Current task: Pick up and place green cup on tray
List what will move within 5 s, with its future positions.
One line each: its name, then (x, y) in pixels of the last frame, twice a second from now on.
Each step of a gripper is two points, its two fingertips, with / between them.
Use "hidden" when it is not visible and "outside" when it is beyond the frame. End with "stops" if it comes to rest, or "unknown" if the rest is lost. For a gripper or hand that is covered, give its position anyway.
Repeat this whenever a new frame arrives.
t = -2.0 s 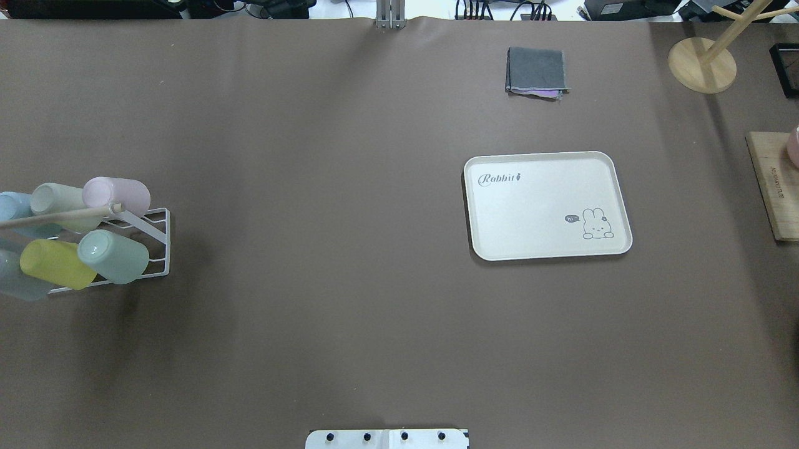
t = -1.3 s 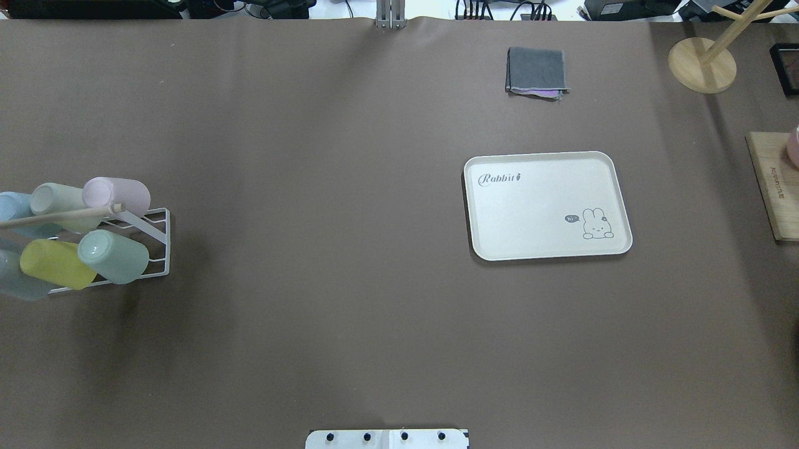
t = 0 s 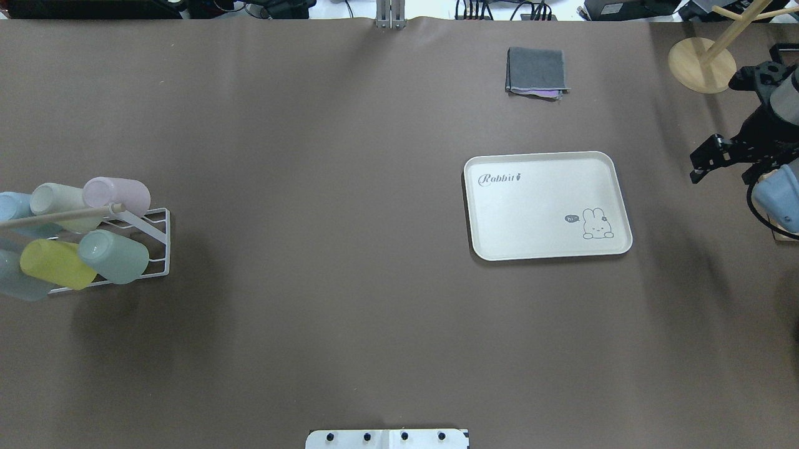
white rabbit tray: (547, 206) (547, 206) (547, 206) (547, 206) (547, 206) (547, 206) (547, 206) (546, 201) (546, 197) (542, 192) (519, 181)
robot's left gripper: outside outside outside/(15, 192) outside/(53, 206) (21, 196)/(84, 212) (35, 193)/(92, 222) (78, 220)/(128, 256) (117, 234)/(159, 283) (114, 218)/(133, 278) (123, 232)/(113, 290) (138, 266)/(110, 318)
robot's right gripper: (682, 182)/(728, 183) (644, 183)/(686, 183) (615, 188)/(658, 193) (593, 200)/(631, 203) (603, 206)/(633, 208) (614, 212)/(629, 213) (617, 213)/(626, 213) (619, 212)/(622, 212) (622, 208)/(625, 209) (624, 199)/(626, 199) (609, 189)/(611, 190)

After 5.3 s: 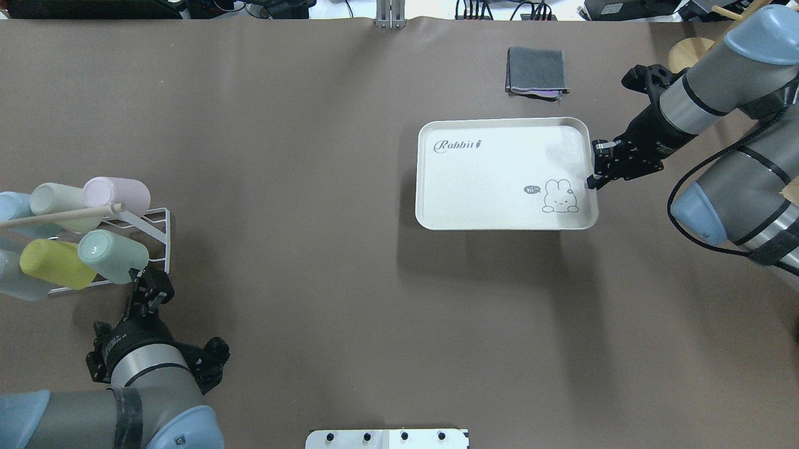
white rabbit tray: (506, 175) (447, 195) (388, 216) (353, 235) (349, 242) stops
robot's left gripper: (135, 273)/(102, 322) (139, 272)/(101, 316) (139, 272)/(100, 311) (135, 275)/(97, 312) (143, 270)/(101, 306) (146, 265)/(103, 301) (143, 256)/(103, 292) (137, 246)/(97, 282) (136, 240)/(96, 275) (142, 240)/(102, 274) (138, 231)/(98, 265)
robot's right gripper: (591, 186)/(593, 186) (533, 201)/(535, 202) (474, 218)/(477, 219) (435, 239)/(438, 239) (431, 244)/(434, 244) (433, 244)/(437, 244) (433, 229)/(460, 231) (488, 183)/(531, 187) (572, 169)/(612, 165) (682, 161)/(721, 150) (759, 167)/outside

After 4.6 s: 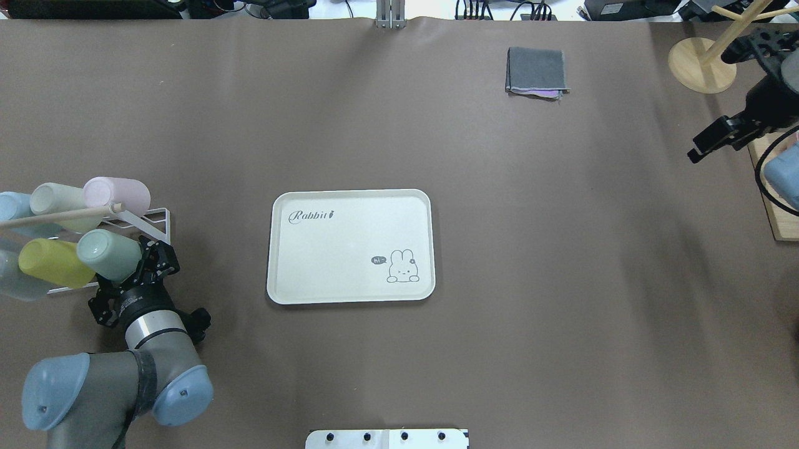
green cup: (112, 256) (113, 254) (114, 252) (114, 252) (114, 251) (111, 246) (105, 242) (89, 237) (85, 232) (85, 221) (86, 210)
robot's left gripper: (142, 240)/(102, 273) (138, 230)/(97, 264) (137, 231)/(97, 264) (138, 233)/(99, 264) (138, 232)/(101, 261) (139, 230)/(103, 257) (133, 226)/(96, 254) (120, 222)/(81, 250) (117, 215)/(76, 244) (115, 206)/(72, 235) (115, 197)/(73, 227)
robot's right gripper: (696, 161)/(735, 149) (767, 169)/outside outside outside outside outside outside outside outside outside outside

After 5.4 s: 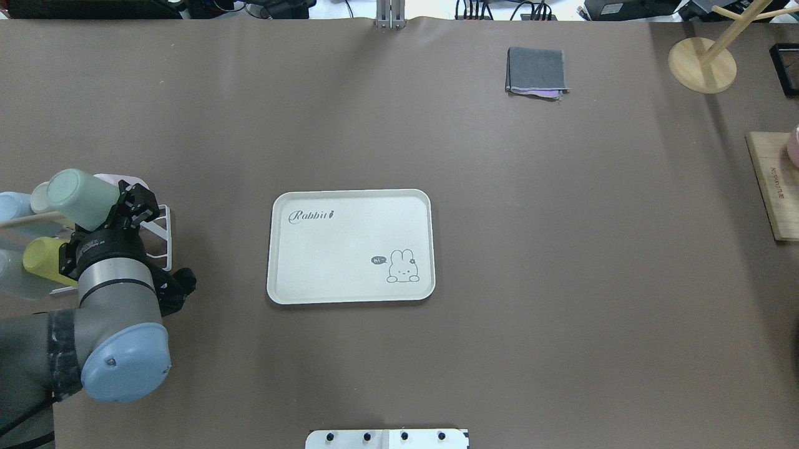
green cup: (86, 201) (79, 184) (91, 172) (111, 166) (129, 163) (157, 172) (188, 183) (219, 194) (251, 199) (285, 199) (318, 198)
robot's left gripper: (123, 185)/(83, 216) (118, 165)/(80, 198) (132, 155)/(103, 189) (155, 148)/(134, 183) (169, 146)/(159, 183) (197, 150)/(198, 189) (209, 159)/(222, 197) (227, 165)/(252, 201) (257, 174)/(287, 206) (302, 174)/(334, 202) (315, 178)/(348, 202)

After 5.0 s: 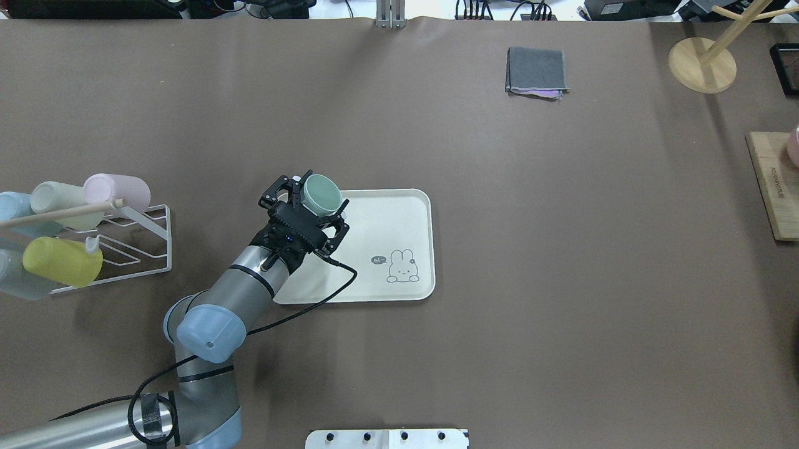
green cup: (318, 198) (329, 207) (345, 208) (349, 211) (353, 213) (355, 214) (357, 218) (358, 223) stops
robot's left gripper: (315, 178)/(348, 202) (322, 186)/(356, 210) (337, 186)/(370, 209) (344, 190)/(376, 213) (344, 193)/(377, 218) (345, 192)/(379, 217) (350, 198)/(385, 222) (350, 206)/(384, 227) (346, 208)/(383, 230) (347, 205)/(384, 227) (340, 186)/(377, 208)

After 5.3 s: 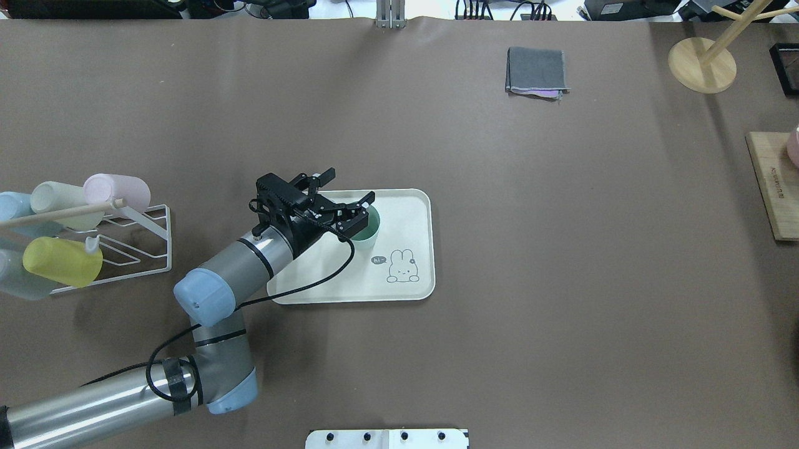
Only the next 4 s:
robot's left gripper: (335, 168)/(371, 190) (332, 144)/(369, 166) (329, 107)/(369, 129) (291, 52)/(332, 73) (197, 11)/(237, 28) outside outside outside outside

